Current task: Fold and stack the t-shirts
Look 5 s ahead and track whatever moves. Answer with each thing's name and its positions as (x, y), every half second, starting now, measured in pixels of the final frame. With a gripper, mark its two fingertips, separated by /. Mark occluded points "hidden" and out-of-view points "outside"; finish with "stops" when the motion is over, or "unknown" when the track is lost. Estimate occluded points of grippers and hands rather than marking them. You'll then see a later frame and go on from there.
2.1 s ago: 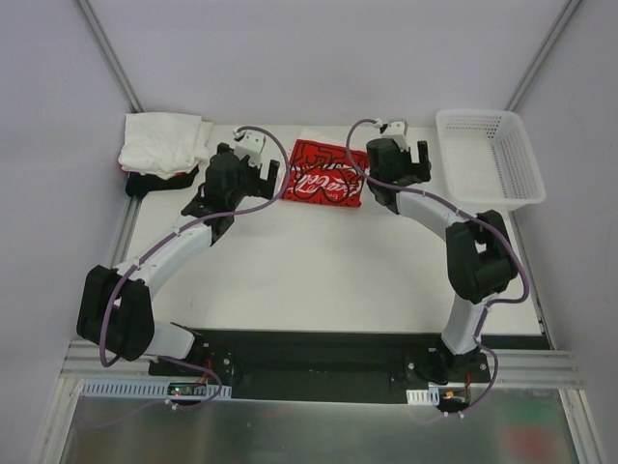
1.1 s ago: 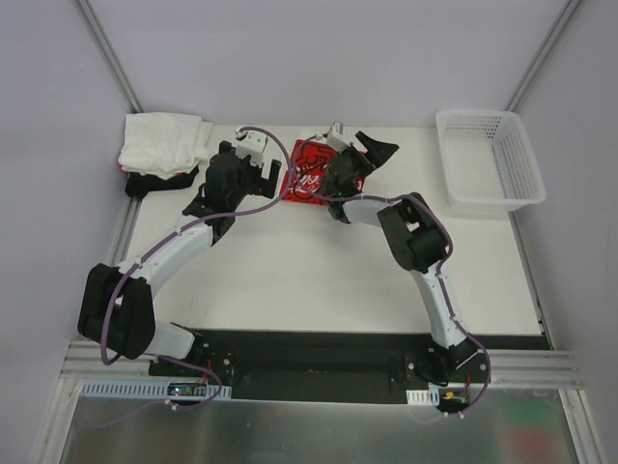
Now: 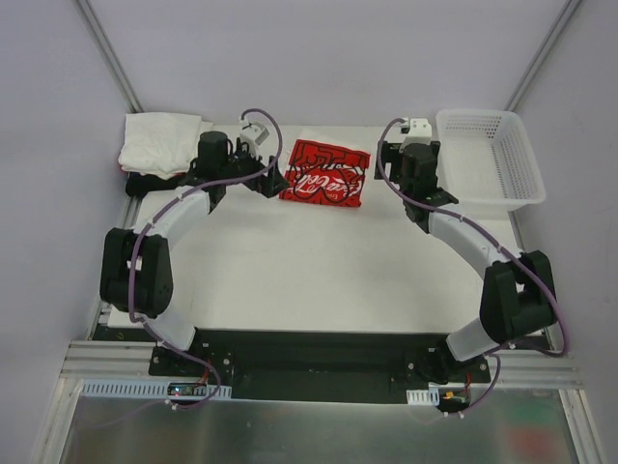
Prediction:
folded red Coca-Cola t-shirt: (324, 170) (324, 170) (324, 170) (324, 170) (328, 170) (333, 170) (334, 171) (325, 167) (318, 165) (297, 163) (291, 163)
robot's left gripper: (269, 169)/(290, 183) (272, 185)/(286, 180) (273, 181)/(287, 175) (275, 186)/(288, 179) (289, 191)/(302, 184) (299, 194)/(303, 192) (301, 193)/(301, 193) (289, 181)/(289, 181) (278, 168)/(279, 168) (257, 163)/(257, 163) (254, 172)/(260, 167)
robot's right gripper: (382, 160)/(415, 159) (393, 140)/(430, 142) (397, 145)/(434, 147) (399, 143)/(436, 145) (396, 145)/(432, 147) (404, 150)/(440, 154) (409, 148)/(446, 152) (415, 157)/(451, 163) (434, 160)/(471, 169) (407, 161)/(440, 169) (398, 149)/(429, 158)

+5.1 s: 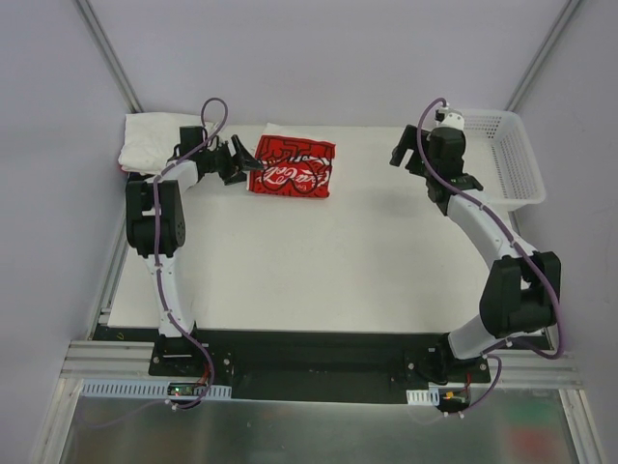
robot's left gripper: (252, 176)/(263, 165) (223, 145)/(246, 136) (157, 134)/(188, 126) (151, 163)/(178, 153) (159, 184)/(186, 171) (161, 180)/(188, 167) (160, 159)/(189, 148) (148, 127)/(178, 120) (131, 149)/(161, 144) (135, 170)/(163, 162) (141, 172)/(170, 164)
robot's right gripper: (395, 151)/(425, 160) (399, 158)/(428, 167) (400, 160)/(429, 168) (403, 162)/(430, 172) (430, 139)/(455, 153) (438, 139)/(464, 154) (436, 142)/(461, 157) (425, 153)/(448, 168) (425, 155)/(447, 169) (432, 138)/(454, 153) (445, 131)/(467, 147)

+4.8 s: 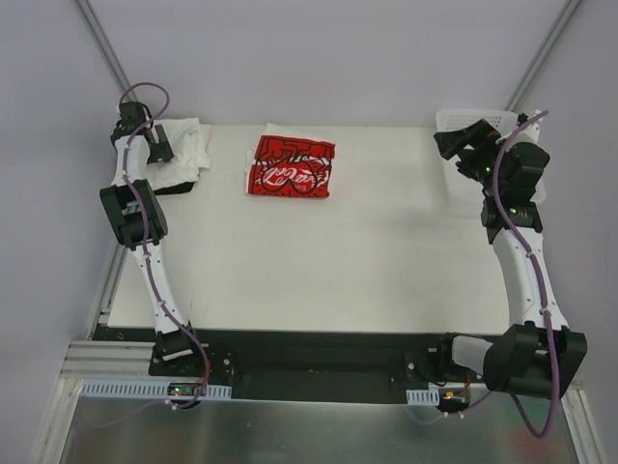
robot's left gripper: (139, 172)/(167, 164) (147, 173)/(176, 167) (148, 169)/(179, 163) (123, 107)/(160, 98) (218, 133)/(243, 127) (237, 150)/(255, 142) (236, 168)/(255, 159) (210, 160)/(237, 154) (163, 162)/(194, 151) (204, 174)/(222, 157) (164, 173)/(186, 150)
robot's right gripper: (437, 134)/(459, 149) (452, 128)/(474, 144) (454, 136)/(476, 151) (445, 149)/(465, 164) (421, 159)/(439, 175) (387, 157)/(406, 170) (365, 159)/(385, 170) (353, 103)/(378, 106) (334, 165)/(359, 168) (342, 161)/(370, 161) (334, 164)/(360, 164)

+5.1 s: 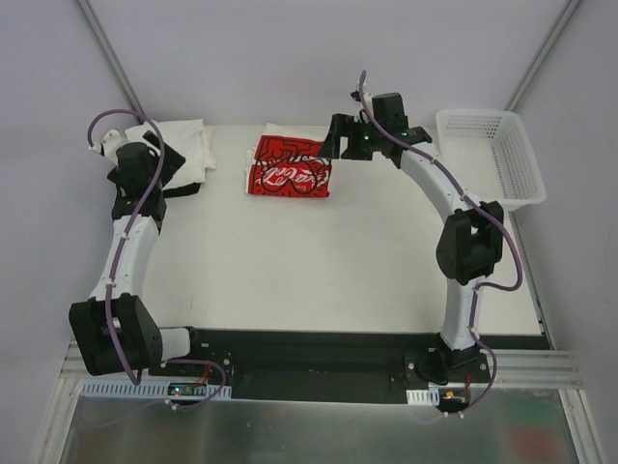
stack of folded white and black t-shirts: (169, 159) (169, 159) (169, 159) (169, 159) (169, 159) (169, 159) (168, 156) (167, 153) (167, 151) (171, 154) (194, 161)
robot's left gripper: (151, 176)/(175, 152) (148, 181)/(175, 159) (174, 197)/(198, 176) (166, 202)/(178, 176) (169, 199)/(175, 174) (171, 196)/(175, 171) (172, 189)/(175, 165) (173, 179)/(174, 161) (175, 171)/(175, 170) (178, 176)/(178, 174) (206, 185)/(206, 183)
robot's right gripper: (317, 156)/(341, 157) (260, 147)/(266, 159) (296, 141)/(302, 156) (354, 118)/(356, 131) (376, 111)/(373, 126) (385, 107)/(380, 123) (397, 104)/(391, 121) (407, 94)/(401, 111) (409, 92)/(403, 109) (411, 88)/(405, 105) (416, 79)/(407, 97)

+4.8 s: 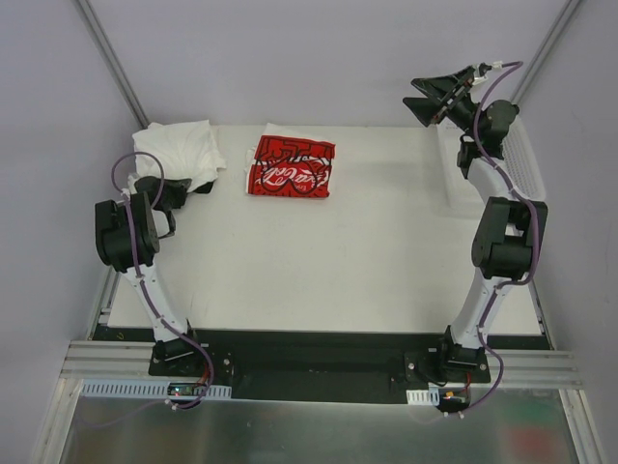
folded red Coca-Cola t-shirt: (292, 163) (304, 166) (326, 171) (365, 184) (377, 188) stops
stack of folded white and black t-shirts: (178, 160) (225, 163) (248, 165) (290, 164) (302, 164) stops
robot's left gripper: (190, 183)/(191, 180) (231, 189)/(232, 187) (248, 192)/(249, 190) (287, 191)/(288, 189) (293, 197)/(301, 187) (294, 159)/(310, 151) (291, 155)/(306, 150) (327, 181)/(333, 176) (314, 204)/(332, 203) (328, 226)/(351, 232) (328, 211)/(351, 217)
robot's right gripper: (414, 80)/(406, 98) (424, 75)/(414, 93) (430, 74)/(419, 93) (426, 88)/(416, 106) (430, 88)/(419, 105) (414, 118)/(411, 136) (417, 124)/(417, 140) (399, 176)/(403, 195) (410, 201)/(424, 219) (409, 213)/(424, 234) (409, 212)/(422, 234)

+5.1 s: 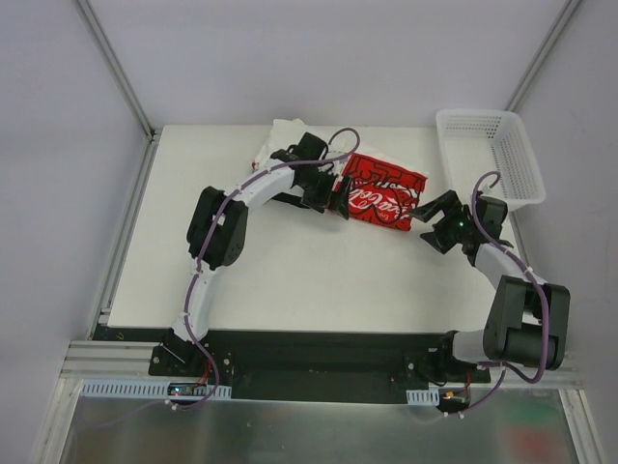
folded red Coca-Cola t-shirt: (378, 188) (378, 188) (378, 188) (378, 188) (379, 188) (379, 192) (379, 218) (380, 226) (382, 228) (386, 230) (387, 231)
robot's left gripper: (327, 212)/(349, 217) (324, 208)/(347, 213) (320, 206)/(342, 208) (322, 205)/(343, 206) (323, 205)/(343, 207) (324, 206)/(344, 207) (322, 208)/(342, 210) (332, 215)/(351, 216) (355, 215)/(372, 215) (365, 218)/(379, 217) (370, 221)/(380, 219)
robot's right gripper: (409, 211)/(421, 233) (404, 216)/(415, 239) (394, 207)/(406, 229) (395, 210)/(404, 226) (401, 218)/(401, 220) (399, 224)/(399, 224) (399, 252)/(399, 252) (400, 262)/(400, 262) (399, 263)/(399, 264) stops

